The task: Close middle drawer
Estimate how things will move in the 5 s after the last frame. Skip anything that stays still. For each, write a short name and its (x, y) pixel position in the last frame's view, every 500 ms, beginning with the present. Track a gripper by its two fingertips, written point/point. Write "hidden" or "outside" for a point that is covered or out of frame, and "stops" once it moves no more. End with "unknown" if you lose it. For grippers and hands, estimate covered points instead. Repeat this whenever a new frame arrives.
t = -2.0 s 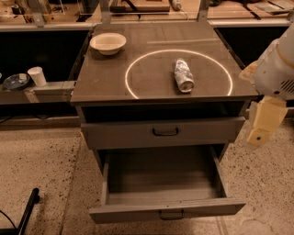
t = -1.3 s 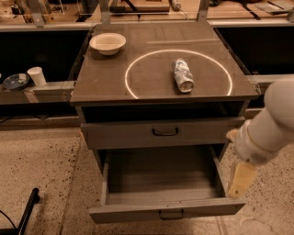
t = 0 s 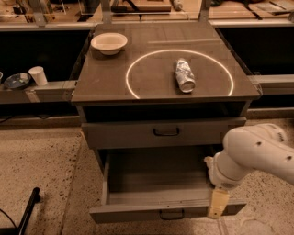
robot gripper: (205, 159)/(212, 218) (202, 165)/(210, 217) (198, 170)/(209, 217) (198, 187)/(204, 213) (197, 204)/(199, 210) (198, 205)/(201, 212) (198, 205)/(201, 212) (198, 207)/(201, 214) (199, 208)/(202, 215) stops

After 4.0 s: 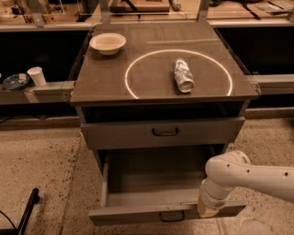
gray drawer with black handle: (165, 182) (165, 183) (165, 183) (165, 183) (164, 179) (163, 165) (162, 160) (162, 160) (162, 160) (162, 159) (162, 158)
robot gripper: (199, 208)/(202, 215) (198, 209)/(201, 216) (198, 209)/(201, 216) (198, 209)/(202, 218) (196, 206)/(209, 231) (192, 192)/(214, 233) (192, 194)/(207, 228) (193, 202)/(199, 217) (194, 201)/(196, 204) (191, 197)/(193, 201) (189, 194)/(190, 199)

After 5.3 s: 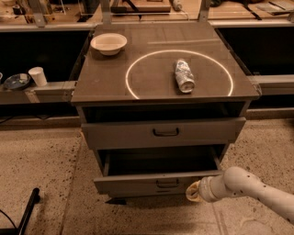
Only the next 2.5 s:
gray drawer with black handle: (162, 157) (161, 153) (161, 148) (161, 145) stops
robot gripper: (187, 192)/(188, 197) (187, 185)/(191, 205) (187, 178)/(194, 213) (188, 172)/(195, 216) (189, 171)/(195, 209) (190, 169)/(194, 202)

